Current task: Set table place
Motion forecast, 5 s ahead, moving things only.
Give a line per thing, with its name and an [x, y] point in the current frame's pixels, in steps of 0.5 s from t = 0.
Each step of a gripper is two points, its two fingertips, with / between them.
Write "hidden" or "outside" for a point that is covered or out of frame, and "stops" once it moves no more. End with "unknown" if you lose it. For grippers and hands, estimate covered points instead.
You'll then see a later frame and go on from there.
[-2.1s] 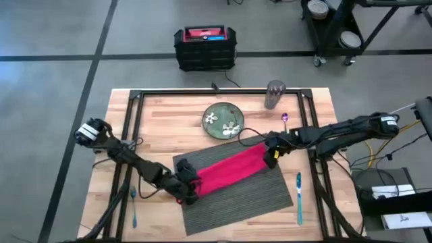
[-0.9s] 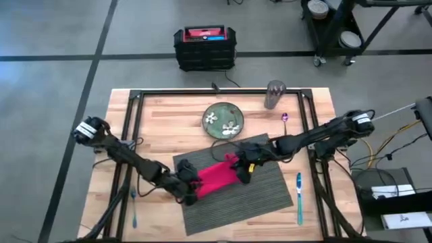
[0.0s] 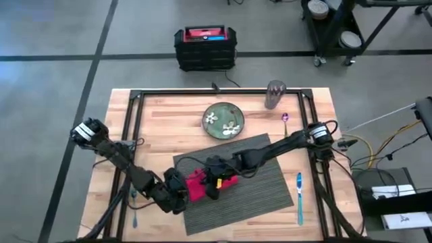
red cloth napkin: [208, 184] [206, 184] [206, 184] [206, 182] [205, 182] [204, 184] [203, 186] [203, 187] [203, 188] [199, 190] [193, 195]
gray woven placemat: [230, 183] [230, 183] [230, 183] [230, 183] [230, 183] [230, 184] [230, 184] [230, 184] [229, 185] [225, 186] [217, 187]
right gripper: [201, 180]/[202, 183] [193, 182]/[194, 185] [191, 184]/[192, 187] [190, 185]/[192, 189] [203, 179]/[207, 188] [213, 177]/[217, 188] [214, 172]/[218, 183] [214, 173]/[219, 183] [218, 180]/[221, 189] [223, 178]/[225, 187] [228, 172]/[230, 180]

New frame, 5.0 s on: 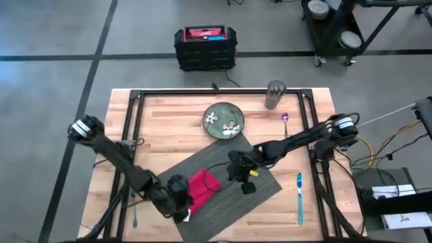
red cloth napkin: [193, 195] [192, 195] [193, 196] [193, 196] [190, 193] [185, 188] [183, 190] [184, 192] [185, 192] [187, 194] [194, 197]
left gripper: [192, 203]/[191, 199] [188, 183]/[189, 179] [190, 187]/[192, 183] [190, 190]/[192, 186] [187, 187]/[188, 183] [182, 183]/[184, 179] [180, 191]/[181, 187] [181, 193]/[182, 189] [171, 198]/[172, 194] [174, 200]/[173, 196] [183, 205]/[182, 201]
right gripper: [228, 172]/[230, 180] [236, 171]/[238, 178] [237, 171]/[239, 179] [238, 171]/[240, 179] [237, 168]/[239, 175] [236, 162]/[237, 169] [239, 157]/[239, 165] [239, 157]/[239, 165] [227, 169]/[228, 175] [205, 176]/[207, 181] [201, 175]/[202, 180]

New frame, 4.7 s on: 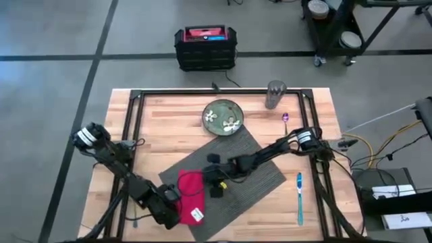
red cloth napkin: [190, 197] [195, 197] [196, 197] [200, 199] [197, 197] [195, 195] [193, 188] [190, 181] [189, 179] stops
left gripper: [179, 202]/[178, 198] [184, 206]/[183, 202] [184, 208]/[182, 204] [188, 212]/[186, 208] [184, 208]/[183, 204] [178, 199]/[175, 189] [175, 195]/[171, 182] [175, 196]/[172, 185] [177, 197]/[174, 190] stops
right gripper: [203, 177]/[204, 182] [201, 175]/[203, 179] [205, 177]/[207, 181] [206, 180]/[208, 185] [211, 173]/[213, 178] [227, 169]/[229, 173] [234, 170]/[235, 174] [235, 171]/[236, 176] [241, 174]/[243, 178] [243, 176]/[244, 181] [244, 169]/[246, 174]

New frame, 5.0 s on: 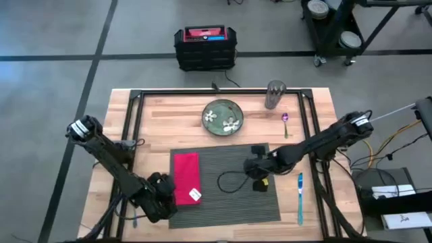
left gripper: [175, 196]/[173, 189] [172, 189]/[172, 179] [153, 208]/[158, 200] [143, 215]/[153, 208] [140, 215]/[151, 209] [138, 214]/[150, 209] [137, 213]/[149, 209] [135, 213]/[147, 210] [134, 213]/[145, 211] [133, 211]/[139, 211] [134, 211]/[137, 211]
right gripper: [244, 169]/[246, 174] [245, 161]/[246, 166] [247, 161]/[247, 166] [247, 161]/[248, 166] [247, 162]/[248, 167] [247, 164]/[248, 168] stops

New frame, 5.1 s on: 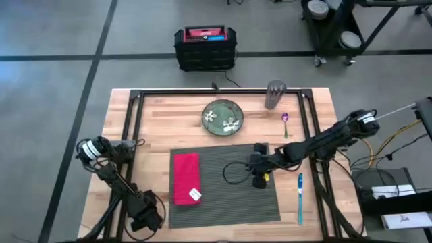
left gripper: [134, 211]/[136, 211] [147, 209]/[149, 209] [155, 208]/[157, 208] [158, 207]/[161, 207] [163, 204]/[166, 204] [170, 199]/[173, 199] [177, 194]/[180, 194] [181, 189]/[184, 189] [182, 185]/[185, 185] stops

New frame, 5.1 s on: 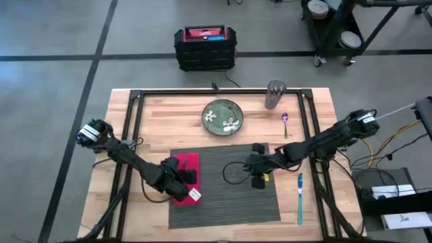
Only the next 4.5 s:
red cloth napkin: [186, 178] [184, 180] [184, 180] [184, 180] [184, 180] [183, 178] [182, 176] [181, 173] stops
left gripper: [180, 184]/[182, 184] [178, 186]/[183, 185] [178, 187]/[187, 184] [189, 178]/[194, 168] [191, 176]/[193, 165] [189, 176]/[191, 165] [189, 174]/[191, 163] stops
right gripper: [243, 167]/[244, 171] [243, 167]/[244, 171] [245, 167]/[246, 171] [250, 162]/[251, 166] [249, 162]/[250, 167] [255, 170]/[258, 175] [270, 179]/[276, 184] [286, 189]/[294, 193] [292, 196]/[303, 200] [292, 199]/[305, 202]

